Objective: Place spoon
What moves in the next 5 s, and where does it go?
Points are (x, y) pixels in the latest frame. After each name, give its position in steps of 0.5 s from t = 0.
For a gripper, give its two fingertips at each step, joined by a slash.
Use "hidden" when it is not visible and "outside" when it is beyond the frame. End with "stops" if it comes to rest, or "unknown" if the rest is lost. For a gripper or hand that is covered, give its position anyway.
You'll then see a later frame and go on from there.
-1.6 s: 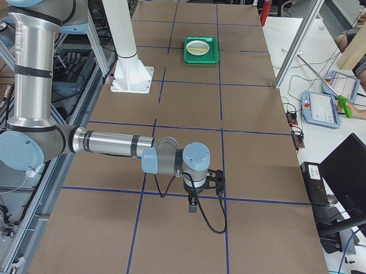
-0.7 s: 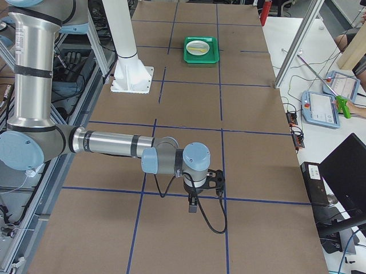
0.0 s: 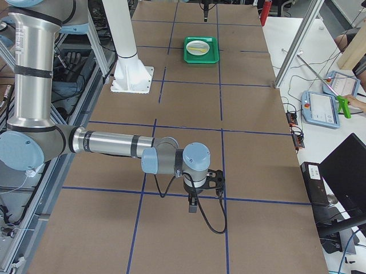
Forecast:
yellow plastic spoon: (198, 49) (198, 49) (198, 49) (198, 49) (198, 49) (198, 49) (198, 49) (198, 47) (200, 44) (202, 40) (201, 44)
right gripper: (205, 22)/(205, 20) (202, 36)/(202, 34) (199, 47)/(199, 45) (198, 50)/(198, 48) (197, 51)/(197, 49) (197, 50)/(197, 49) (197, 50)/(197, 49) (198, 48)/(198, 47) (200, 45)/(200, 44) (201, 41)/(201, 40) (201, 45)/(201, 44)

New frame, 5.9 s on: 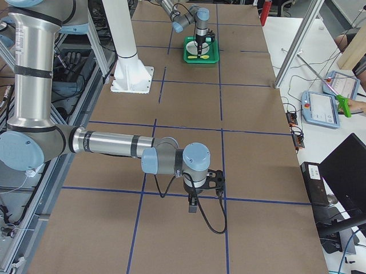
right gripper: (198, 58)/(198, 56) (198, 58)/(198, 56) (201, 53)/(201, 51) (208, 36)/(208, 34) (214, 23)/(214, 21) outside outside outside outside outside outside

